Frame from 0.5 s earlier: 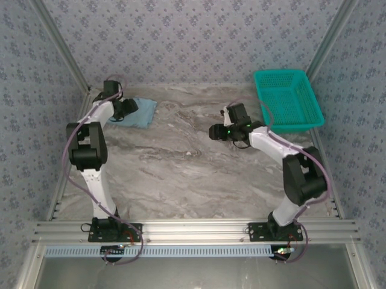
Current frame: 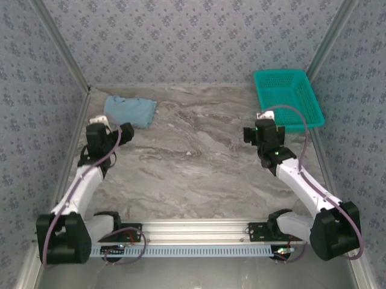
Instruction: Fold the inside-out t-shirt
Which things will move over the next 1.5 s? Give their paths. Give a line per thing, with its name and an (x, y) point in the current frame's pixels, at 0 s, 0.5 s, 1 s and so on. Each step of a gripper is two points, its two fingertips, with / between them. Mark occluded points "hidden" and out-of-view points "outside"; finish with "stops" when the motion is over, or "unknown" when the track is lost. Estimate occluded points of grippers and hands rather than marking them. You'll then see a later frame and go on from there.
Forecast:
robot's left gripper: (108, 132)/(127, 125) (108, 143)/(128, 139) stops
robot's right gripper: (251, 128)/(275, 128) (260, 143)/(282, 145) (261, 136)/(282, 139) (259, 137)/(280, 139)

